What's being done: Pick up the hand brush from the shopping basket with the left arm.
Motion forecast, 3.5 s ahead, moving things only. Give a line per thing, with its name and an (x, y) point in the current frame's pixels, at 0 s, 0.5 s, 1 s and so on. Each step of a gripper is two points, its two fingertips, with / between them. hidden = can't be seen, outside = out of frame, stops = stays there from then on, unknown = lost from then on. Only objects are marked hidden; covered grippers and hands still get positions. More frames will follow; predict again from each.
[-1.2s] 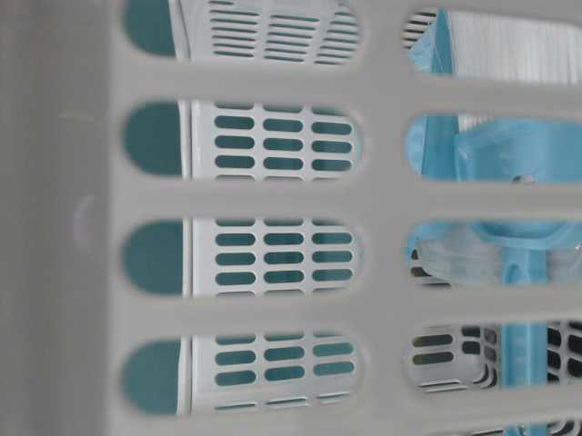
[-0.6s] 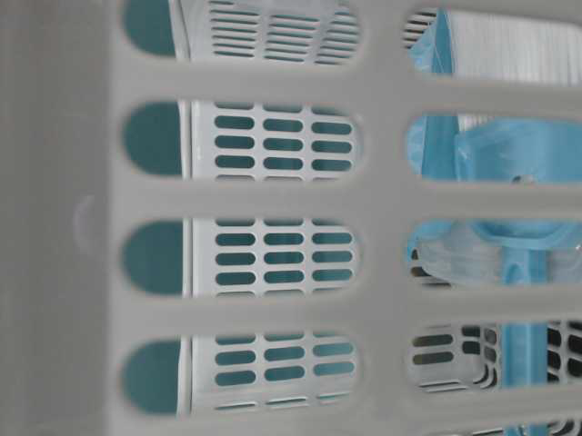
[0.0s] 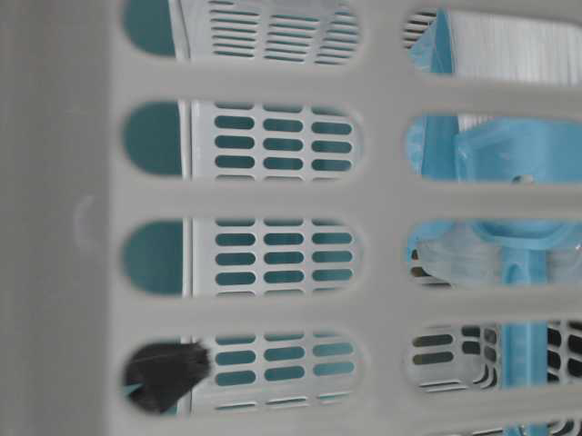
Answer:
blue hand brush with white bristles: (522, 180) (522, 180) (522, 180) (505, 177) (463, 171) (431, 165) hidden hidden
black robot gripper: (208, 368)/(200, 343) (328, 381)/(310, 343) (485, 375)/(473, 341) (564, 371)/(552, 339) (523, 371)/(505, 339) (491, 371)/(468, 338) outside outside

